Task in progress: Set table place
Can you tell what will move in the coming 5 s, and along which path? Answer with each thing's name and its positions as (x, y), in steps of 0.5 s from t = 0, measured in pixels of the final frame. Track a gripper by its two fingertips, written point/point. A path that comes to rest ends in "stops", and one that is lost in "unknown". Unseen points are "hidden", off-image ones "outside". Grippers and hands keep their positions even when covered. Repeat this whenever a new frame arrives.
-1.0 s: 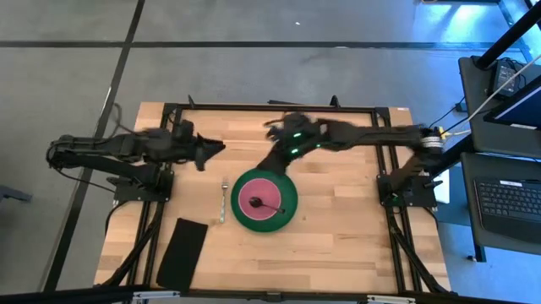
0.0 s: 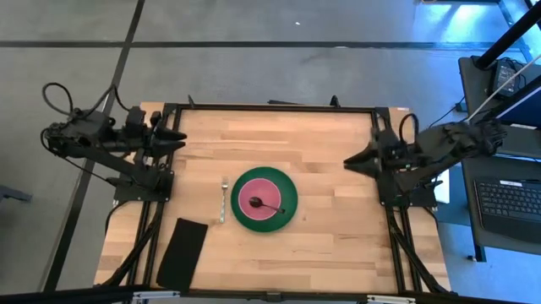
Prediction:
robot's left gripper: (188, 136)/(186, 142) (205, 160)/(202, 166) (195, 161)/(191, 167) (203, 169)/(200, 175) (208, 172)/(206, 177) stops
robot's right gripper: (344, 167)/(344, 163) (346, 183)/(343, 179) (357, 180)/(355, 177) (355, 181)/(352, 178) (348, 188)/(346, 185) (344, 193)/(342, 189) (339, 201)/(337, 198) (340, 200)/(339, 197) (342, 190)/(341, 186) stops

